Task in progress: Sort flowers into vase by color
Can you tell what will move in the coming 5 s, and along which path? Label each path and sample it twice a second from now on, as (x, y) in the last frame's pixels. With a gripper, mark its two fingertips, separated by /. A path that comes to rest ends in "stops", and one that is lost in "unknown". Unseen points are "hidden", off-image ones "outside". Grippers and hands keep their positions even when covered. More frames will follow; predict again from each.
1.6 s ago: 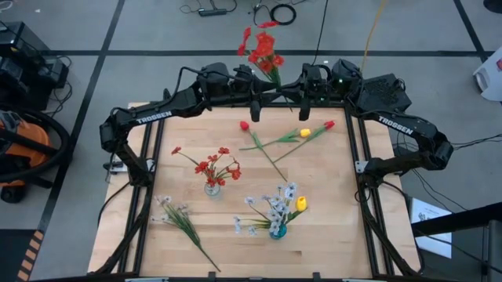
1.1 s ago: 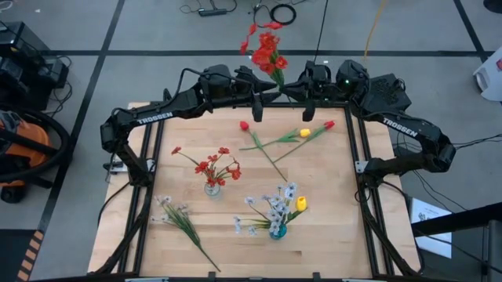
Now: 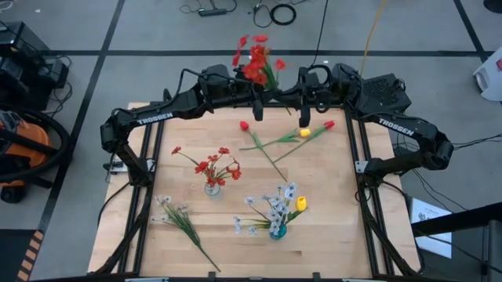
large red flower bunch: (259, 67) (250, 63) (226, 70) (181, 90) (156, 110) (163, 125) (180, 139) (189, 144) (192, 147) (196, 152) (200, 157)
small red flower bunch: (213, 168) (213, 168) (213, 168) (213, 168) (213, 168) (214, 169) (216, 171) (215, 172) (215, 172) (216, 173) (215, 178)
robot's left gripper: (276, 83)/(280, 90) (277, 87)/(277, 88) (239, 84)/(239, 85) (200, 112)/(201, 113) (179, 130)/(179, 131) (178, 143)/(178, 144) (191, 158)/(192, 158) (199, 163)/(199, 163) (205, 162)/(205, 162) (207, 168)/(207, 169) (208, 170)/(208, 172)
robot's right gripper: (274, 97)/(274, 97) (274, 96)/(274, 95) (279, 110)/(280, 105) (289, 115)/(289, 115) (295, 132)/(295, 132) stops

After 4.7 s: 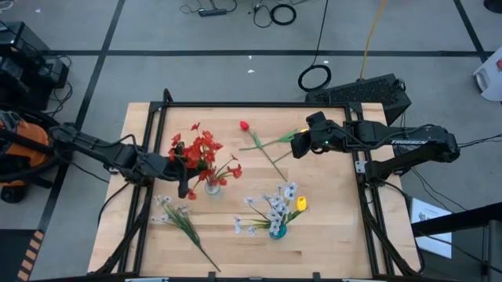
large red flower bunch: (198, 154) (200, 158) (202, 162) (204, 165) stops
small red flower bunch: (217, 175) (214, 180) (212, 185) (210, 190) stops
red tulip: (311, 138) (311, 138) (311, 138) (311, 138) (311, 138) (311, 138) (311, 138) (311, 138) (311, 138) (314, 140) (311, 161)
robot's left gripper: (208, 169)/(208, 170) (207, 171)/(208, 173) (207, 170)/(208, 176) (201, 168)/(202, 177) (184, 172)/(186, 180) (181, 169)/(184, 177) (183, 166)/(186, 173) (184, 162)/(188, 169) (184, 160)/(188, 166) (184, 160)/(188, 166) (184, 165)/(187, 172)
robot's right gripper: (294, 136)/(294, 136) (294, 136)/(294, 136) (289, 138)/(289, 138) (288, 138)/(288, 138) (288, 138)/(289, 138) (299, 137)/(299, 137) (310, 128)/(315, 128) (315, 129)/(321, 130) (314, 133)/(320, 135) (315, 139)/(319, 139) (309, 154)/(310, 154)

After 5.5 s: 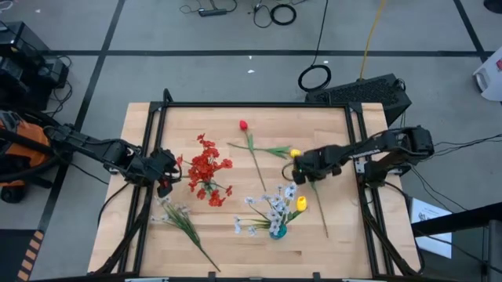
red tulip: (315, 188) (315, 176) (301, 164) (286, 152) (272, 149) (262, 156) (260, 157) (261, 157) stops
robot's left gripper: (178, 172)/(180, 180) (179, 172)/(181, 179) (184, 172)/(187, 179) (187, 172)/(189, 179) (187, 172)/(189, 180) (186, 174)/(188, 182) (193, 183)/(191, 191) (190, 177)/(186, 186) (187, 160)/(182, 171) (225, 152)/(225, 164) (256, 154)/(256, 166)
robot's right gripper: (312, 179)/(312, 179) (313, 166)/(313, 166) (303, 143)/(303, 143) (284, 140)/(284, 140) (267, 150)/(267, 149) (259, 157)/(259, 156) (258, 159)/(258, 159) (258, 159)/(258, 159) (258, 158)/(259, 157) (260, 154)/(260, 154) (260, 154)/(260, 153)

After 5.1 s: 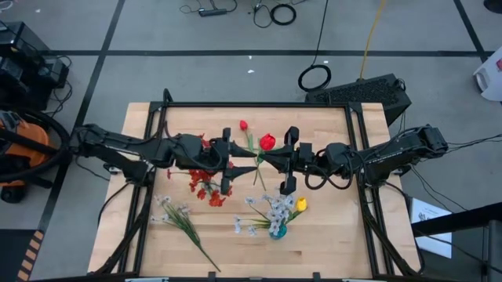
red tulip: (263, 154) (262, 155) (263, 154) (262, 154) (259, 151) (213, 141) (178, 153) (183, 161) (176, 163) (179, 174) (185, 177)
robot's left gripper: (256, 155)/(257, 167) (258, 149)/(259, 160) (261, 152)/(262, 162) (262, 159)/(262, 159) (260, 157)/(260, 158) (210, 141)/(209, 142) (185, 162)/(185, 163) (187, 169)/(186, 170) (181, 168)/(181, 169) (184, 176)/(184, 176) (187, 181)/(187, 181)
robot's right gripper: (260, 154)/(260, 154) (259, 156)/(259, 156) (259, 154)/(259, 154) (259, 154)/(259, 154) (260, 154)/(261, 151) (275, 149)/(276, 144) (276, 147)/(277, 143) (275, 148)/(276, 144) stops

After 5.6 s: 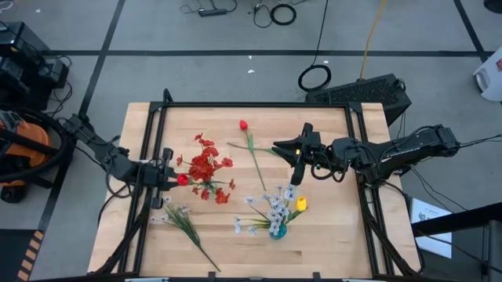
large red flower bunch: (202, 165) (201, 168) (200, 171) (196, 171) (193, 171) (185, 177) (182, 181) (173, 180) (162, 179) (155, 178) (158, 182)
small red flower bunch: (213, 190) (209, 193) (205, 197) (202, 196) (199, 194) (197, 175) (197, 166) (196, 166) (197, 165) (200, 167) (202, 171)
clear glass vase: (212, 190) (209, 190) (206, 191) (205, 191) (204, 191) (202, 191) stops
red tulip: (192, 182) (194, 180) (195, 179) (191, 178) (186, 177) (181, 176) (179, 175) (174, 174) (169, 171) (168, 168) (169, 172)
robot's left gripper: (191, 183)/(191, 184) (198, 183)/(198, 183) (198, 179)/(198, 185) (198, 175)/(197, 187) (192, 171)/(190, 182) (184, 170)/(182, 181) (181, 170)/(179, 181) (178, 168)/(175, 179) (171, 160)/(167, 172) (168, 156)/(163, 168) (165, 154)/(160, 166)
robot's right gripper: (272, 148)/(273, 144) (272, 148)/(273, 144) (272, 148)/(273, 145) (272, 149)/(273, 145) (272, 148)/(273, 144) (279, 139)/(281, 137) (272, 135)/(275, 134) stops

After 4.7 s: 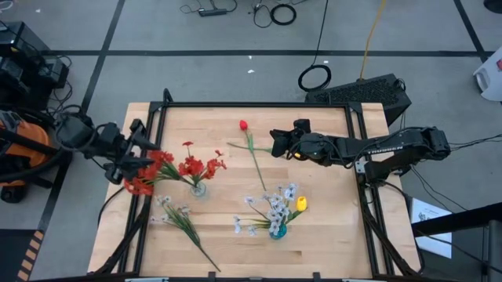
large red flower bunch: (152, 176) (162, 186) (172, 190) (179, 194) stops
red tulip: (168, 167) (169, 175) (173, 180) (176, 182) (175, 173) stops
yellow tulip: (273, 150) (273, 150) (273, 150) (273, 150) (273, 150) (273, 150) (273, 150) (276, 151) (280, 149) (287, 145) (292, 141)
robot's left gripper: (162, 151)/(157, 163) (177, 169)/(172, 181) (182, 184)/(176, 196) (159, 191)/(148, 201) (163, 177)/(159, 187) (159, 150)/(161, 159) (161, 139)/(164, 149) (161, 143)/(164, 152) (160, 143)/(164, 152) (160, 143)/(165, 149) (161, 137)/(166, 143)
robot's right gripper: (270, 132)/(272, 131) (270, 132)/(272, 131) (270, 133)/(273, 132) (269, 135)/(272, 134) (269, 135)/(272, 134) (269, 131)/(271, 131) (275, 133)/(275, 133) (284, 149)/(284, 149) (301, 151)/(301, 151) (329, 125)/(329, 125) (308, 131)/(308, 131)

